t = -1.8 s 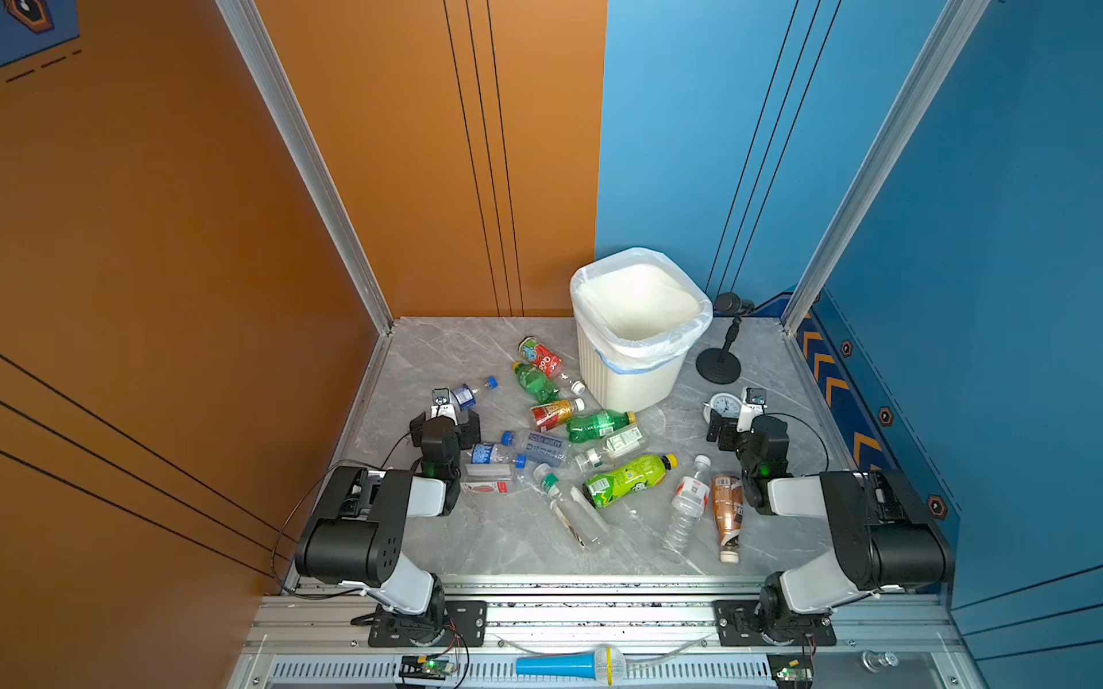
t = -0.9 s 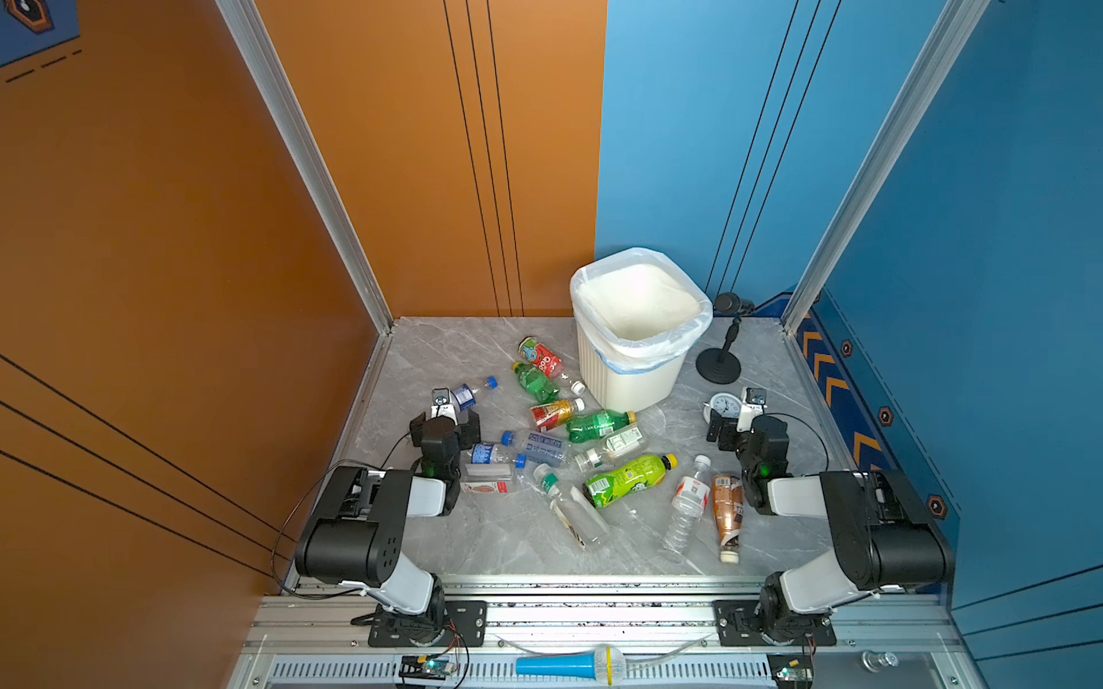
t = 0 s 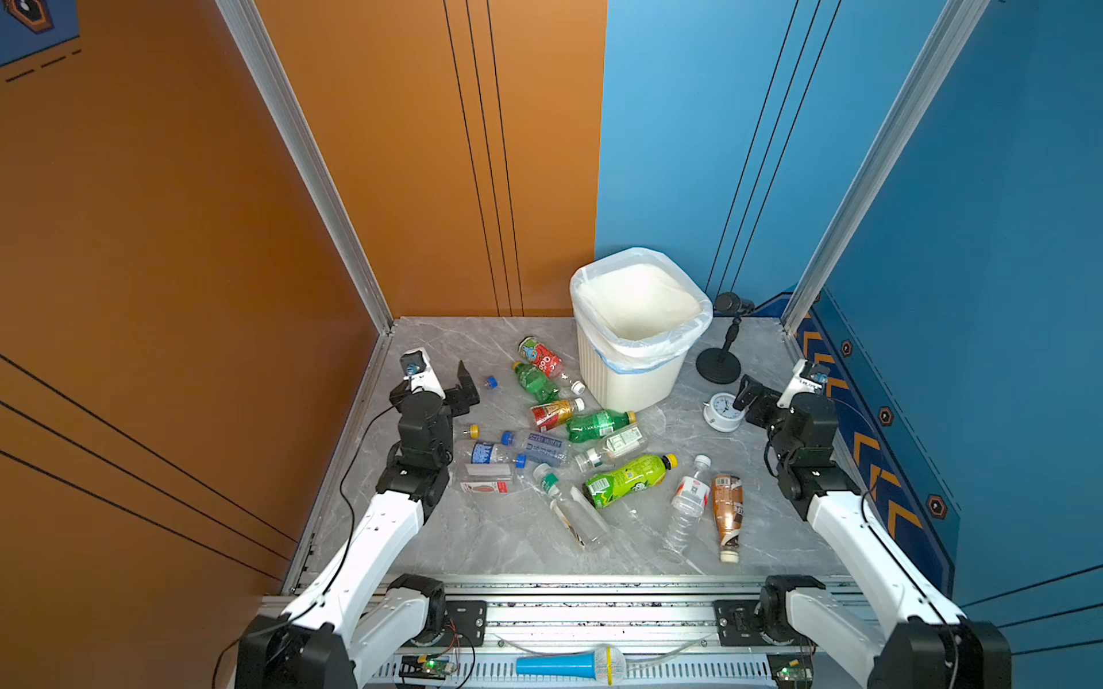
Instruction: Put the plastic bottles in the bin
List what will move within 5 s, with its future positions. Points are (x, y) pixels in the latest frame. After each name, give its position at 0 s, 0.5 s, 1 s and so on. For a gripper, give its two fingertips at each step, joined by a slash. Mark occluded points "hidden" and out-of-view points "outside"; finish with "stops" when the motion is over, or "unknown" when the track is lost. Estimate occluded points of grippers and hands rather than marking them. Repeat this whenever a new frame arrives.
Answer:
brown coffee bottle: (727, 515) (727, 515) (728, 519) (742, 477) (727, 374) (668, 287) (636, 301) (636, 334) hidden hidden hidden
robot's left gripper: (416, 376)/(463, 365) (423, 424)/(464, 404) (419, 429)/(458, 406) (416, 436)/(452, 410) (419, 452)/(453, 423) (423, 465)/(455, 433) (425, 470)/(457, 438) (430, 476)/(460, 442) (450, 481)/(474, 450) (470, 495)/(494, 463) (473, 495)/(495, 462)
robot's right gripper: (744, 379)/(787, 396) (722, 471)/(759, 491) (719, 502)/(752, 522) (728, 488)/(751, 502) (723, 347)/(748, 356) (644, 248)/(668, 253) (623, 277)/(652, 281) (656, 303)/(701, 308) (678, 377)/(722, 386) stops

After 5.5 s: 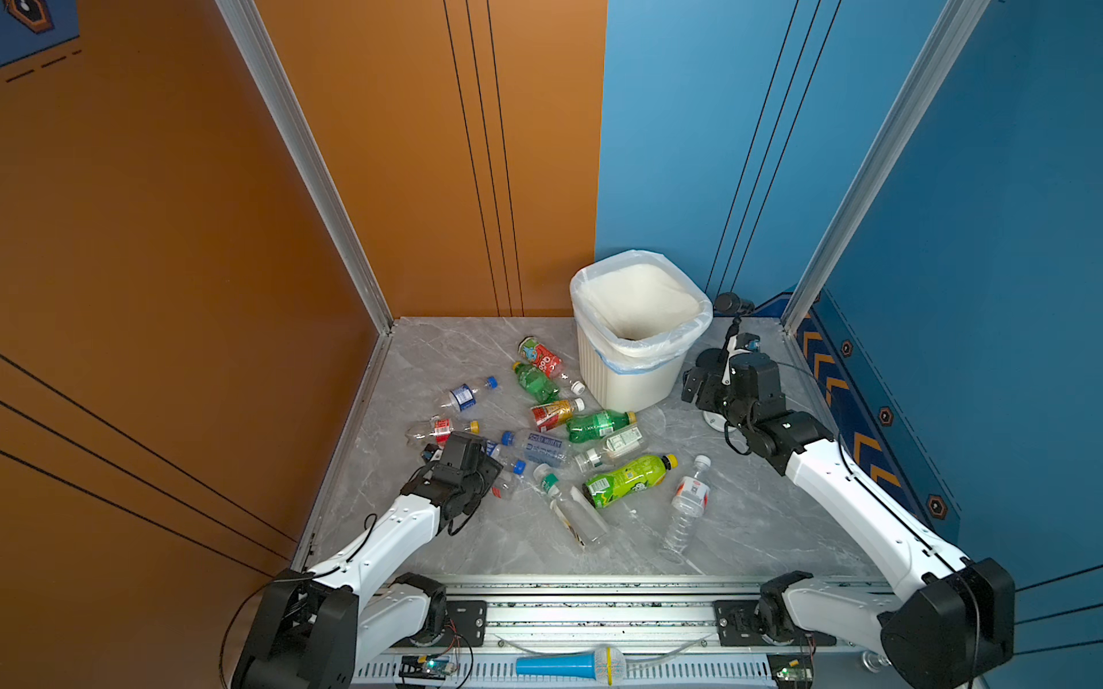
small clear bottle with pink label: (477, 477) (470, 480) (473, 431) (528, 334) (586, 294) (624, 307) hidden hidden hidden hidden hidden
tall water bottle with red and white label: (686, 508) (686, 508) (686, 508) (686, 508) (686, 508) (686, 508) (686, 508) (686, 508) (686, 508) (691, 494) (712, 399)
robot's left gripper: (479, 489)/(496, 464) (478, 492)/(489, 474) (473, 454)/(485, 439) (551, 303)/(567, 299) (615, 262)/(630, 262) (601, 278)/(637, 276) (574, 269)/(620, 272) (511, 401)/(555, 397) (496, 414)/(538, 404) (477, 422)/(518, 407) (471, 433)/(509, 414)
robot's right gripper: (686, 374)/(730, 385) (685, 374)/(729, 385) (685, 373)/(728, 386) (700, 385)/(742, 401) (705, 387)/(746, 405) (705, 391)/(745, 409) (695, 435)/(735, 456) (679, 484)/(720, 505) (668, 499)/(708, 517) (668, 498)/(693, 508) (708, 418)/(734, 429)

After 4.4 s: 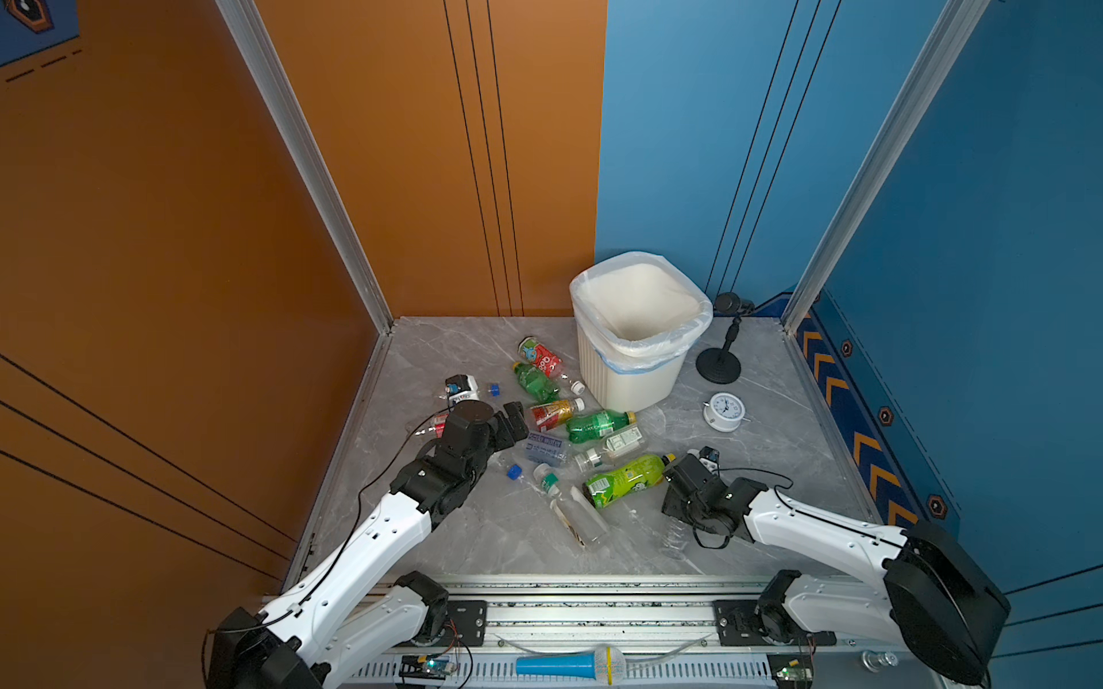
tall water bottle with red and white label: (688, 506) (709, 411) (708, 314) (677, 252) (652, 284) (623, 331) stops
robot's left gripper: (479, 420)/(520, 406) (472, 431)/(510, 412) (466, 447)/(503, 425) (457, 461)/(492, 437) (457, 463)/(491, 438) (469, 468)/(502, 442) (506, 488)/(541, 465) (536, 517)/(572, 497) (553, 515)/(588, 494) (567, 516)/(592, 498) (565, 499)/(590, 487)
robot's right gripper: (667, 499)/(693, 510) (701, 435)/(727, 447) (687, 302)/(717, 309) (660, 248)/(689, 250) (650, 256)/(697, 259) (690, 350)/(738, 359) (694, 392)/(739, 404) (697, 395)/(742, 407) (705, 401)/(750, 415) stops

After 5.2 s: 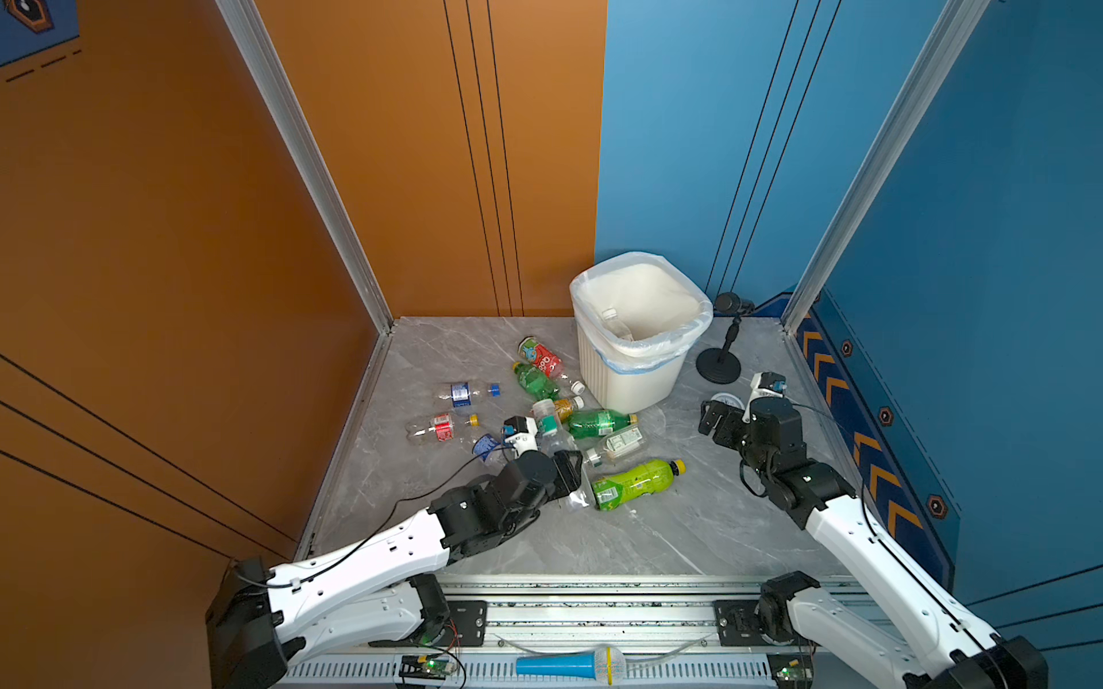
tall water bottle with red and white label: (622, 331) (622, 331) (622, 331) (628, 330) (644, 327) stops
square clear bottle with green neck band: (562, 456) (581, 342) (603, 269) (622, 269) (633, 332) stops
robot's left gripper: (553, 464)/(580, 455) (548, 332)/(580, 332) (598, 262)/(628, 266) (602, 258)/(630, 260) (586, 266)/(626, 264) (528, 354)/(568, 350) (501, 397)/(540, 387) (476, 416)/(514, 401) (461, 425)/(498, 407) (453, 431)/(489, 411) (449, 437)/(484, 415)
robot's right gripper: (704, 404)/(747, 418) (702, 403)/(743, 420) (705, 400)/(745, 418) (705, 402)/(745, 421) (705, 409)/(745, 429) (685, 432)/(723, 454) (659, 446)/(696, 469) (639, 467)/(675, 492) (626, 459)/(660, 487) (622, 464)/(650, 489) (626, 465)/(646, 485)

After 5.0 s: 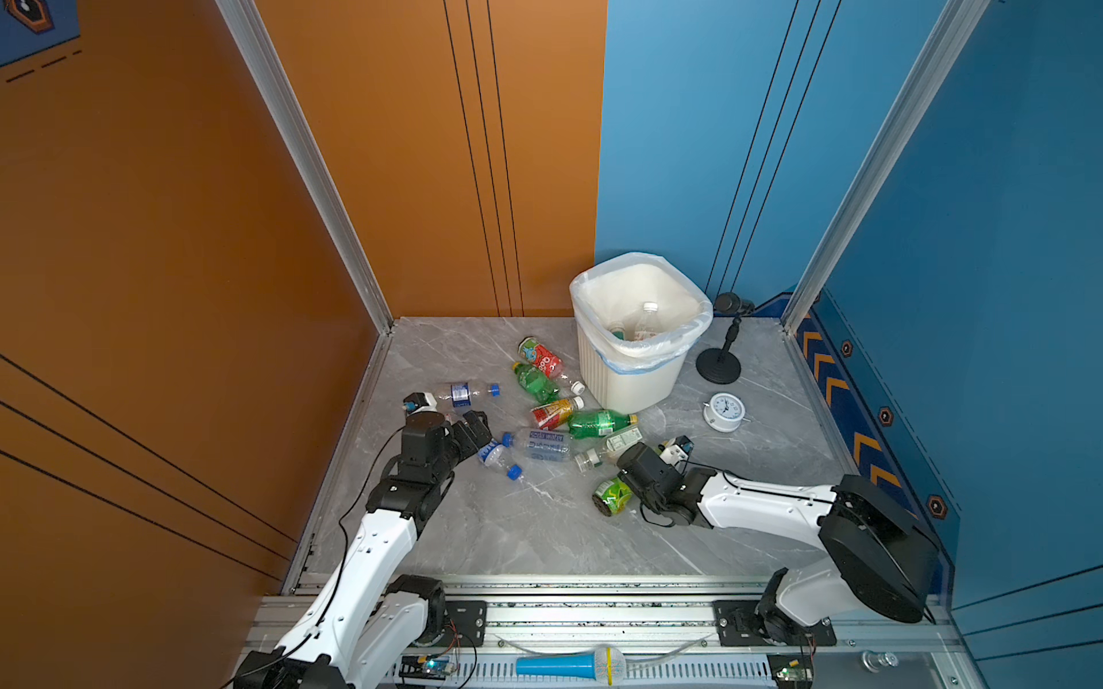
lime bottle with yellow cap: (634, 477) (679, 441) (710, 343) (674, 289) (652, 301) (654, 331) stops
clear bottle with blue label and blue cap: (491, 453) (491, 453) (491, 453) (491, 453) (491, 453) (491, 453) (491, 453) (491, 452) (491, 450) (492, 443) (496, 412)
robot's left gripper: (449, 437)/(484, 415) (450, 439)/(483, 416) (448, 443)/(481, 419) (442, 453)/(476, 428) (438, 456)/(472, 430) (441, 458)/(474, 432) (446, 458)/(478, 431) (462, 459)/(494, 433) (474, 456)/(502, 434) (483, 450)/(504, 434) (479, 412)/(497, 398)
robot's right gripper: (627, 464)/(646, 484) (669, 428)/(694, 443) (696, 331)/(730, 340) (664, 258)/(696, 263) (642, 266)/(676, 270) (667, 302)/(713, 311) (689, 384)/(731, 400) (687, 385)/(728, 402) (691, 384)/(733, 402) stops

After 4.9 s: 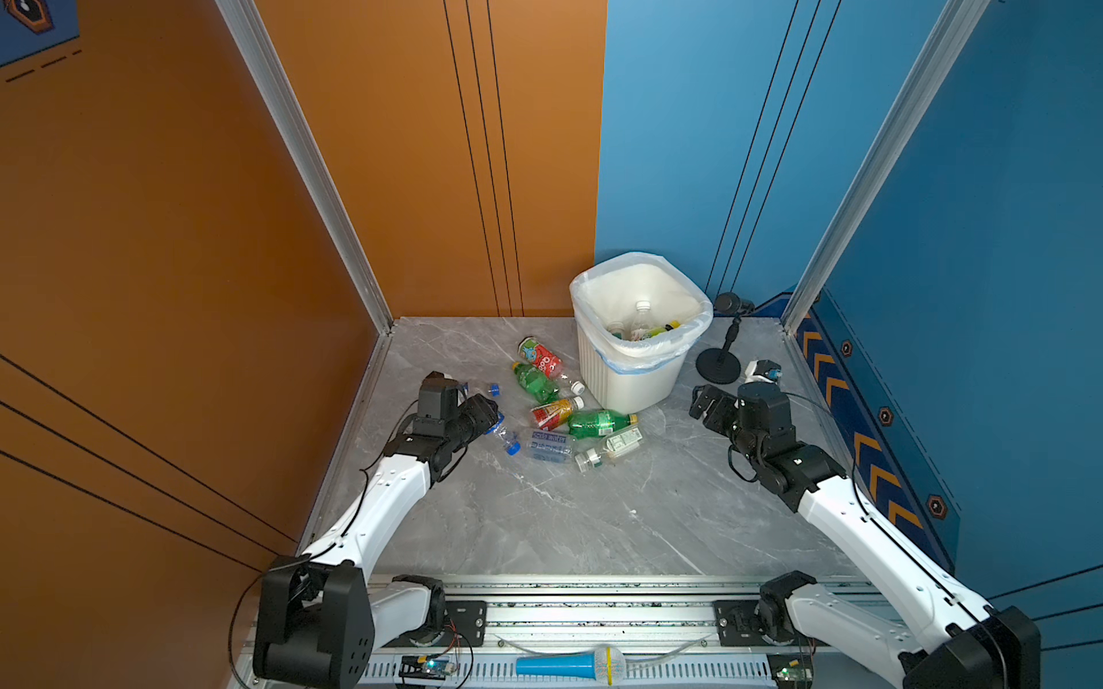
clear bottle with blue label and blue cap: (493, 422) (510, 374) (561, 306) (609, 269) hidden hidden hidden hidden hidden hidden hidden
robot's left gripper: (478, 420)/(497, 406) (495, 368)/(514, 358) (574, 262)/(594, 258) (603, 258)/(622, 256) (578, 273)/(616, 269) (514, 392)/(552, 387) (483, 427)/(521, 415) (468, 437)/(504, 421) (463, 441)/(499, 424) stops
robot's right gripper: (696, 389)/(737, 408) (699, 389)/(739, 409) (707, 391)/(746, 412) (713, 392)/(752, 415) (711, 393)/(749, 416) (690, 402)/(725, 425) (641, 428)/(676, 451) (616, 431)/(651, 455) (610, 436)/(641, 460) (608, 430)/(634, 453) (609, 435)/(631, 454)

